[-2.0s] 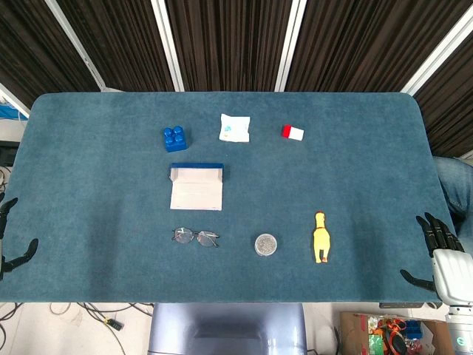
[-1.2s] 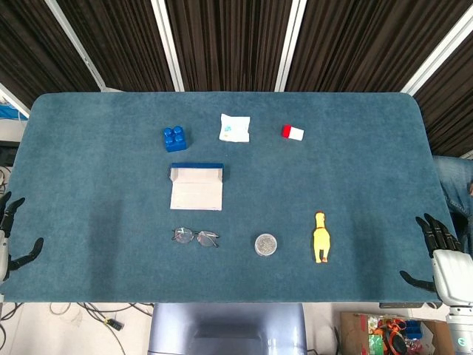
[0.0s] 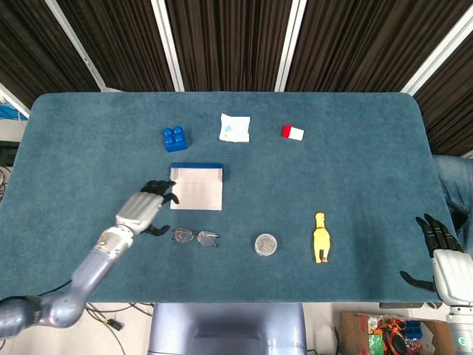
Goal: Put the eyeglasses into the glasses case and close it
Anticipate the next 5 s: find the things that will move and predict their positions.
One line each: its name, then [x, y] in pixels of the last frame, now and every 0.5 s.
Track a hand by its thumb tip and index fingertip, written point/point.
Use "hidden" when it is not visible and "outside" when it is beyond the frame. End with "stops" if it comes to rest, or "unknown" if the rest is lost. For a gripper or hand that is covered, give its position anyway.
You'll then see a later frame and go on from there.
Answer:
thin-framed eyeglasses: [196, 237] [196, 237] [196, 237] [196, 237] [194, 230] [193, 210] [191, 189] [192, 180] [196, 182] [199, 180] [197, 176]
left robot hand: [169, 226]/[178, 203] [185, 233]/[194, 215] [193, 234]/[197, 224] [195, 235]/[198, 230] [194, 228]/[196, 224] [192, 210]/[194, 204] [190, 191]/[192, 184] [191, 181]/[193, 175] [195, 183]/[197, 177] [198, 182]/[199, 176] [195, 177]/[196, 170]

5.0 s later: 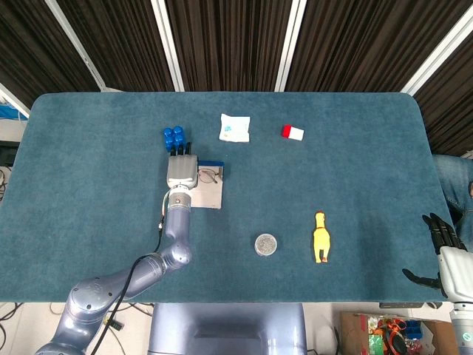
left robot hand: [194, 177]/[196, 169] [194, 180]/[196, 167] [190, 186]/[194, 158] [185, 201]/[192, 172] [186, 207]/[194, 177] [189, 206]/[197, 176] [191, 204]/[197, 174] [192, 200]/[198, 172] [194, 196]/[199, 169] [196, 196]/[202, 168] [194, 205]/[202, 172]

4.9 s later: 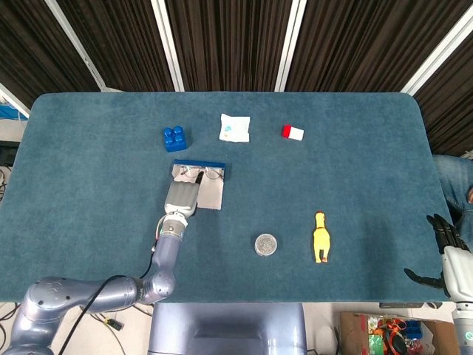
thin-framed eyeglasses: [202, 173] [202, 173] [202, 173] [202, 173] [202, 173] [202, 170] [202, 169] [204, 165] stops
blue glasses case: [197, 184] [197, 184] [197, 184] [197, 184] [197, 184] [198, 181] [198, 180] [200, 174] [201, 166] stops
left robot hand: [195, 203]/[202, 172] [190, 210]/[199, 175] [184, 214]/[199, 178] [186, 208]/[202, 179] [188, 204]/[203, 179] [189, 202]/[203, 177] [189, 202]/[203, 177] [190, 193]/[203, 172] [191, 180]/[202, 160] [190, 180]/[200, 163] [187, 182]/[197, 166]

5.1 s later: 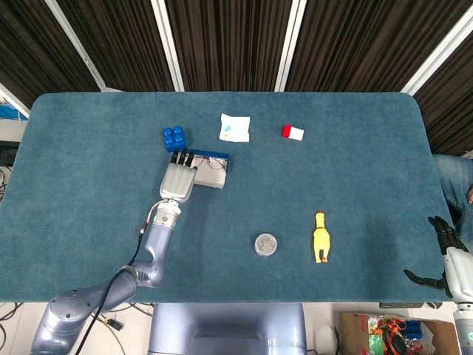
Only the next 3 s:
thin-framed eyeglasses: [205, 163] [197, 181] [193, 186] [194, 185] hidden hidden hidden
blue glasses case: [200, 168] [194, 183] stops
left robot hand: [187, 183]/[197, 167] [171, 194]/[181, 177] [173, 188]/[182, 172] [179, 180]/[186, 163] [182, 180]/[191, 158] [186, 180]/[196, 143] [175, 187]/[181, 149]

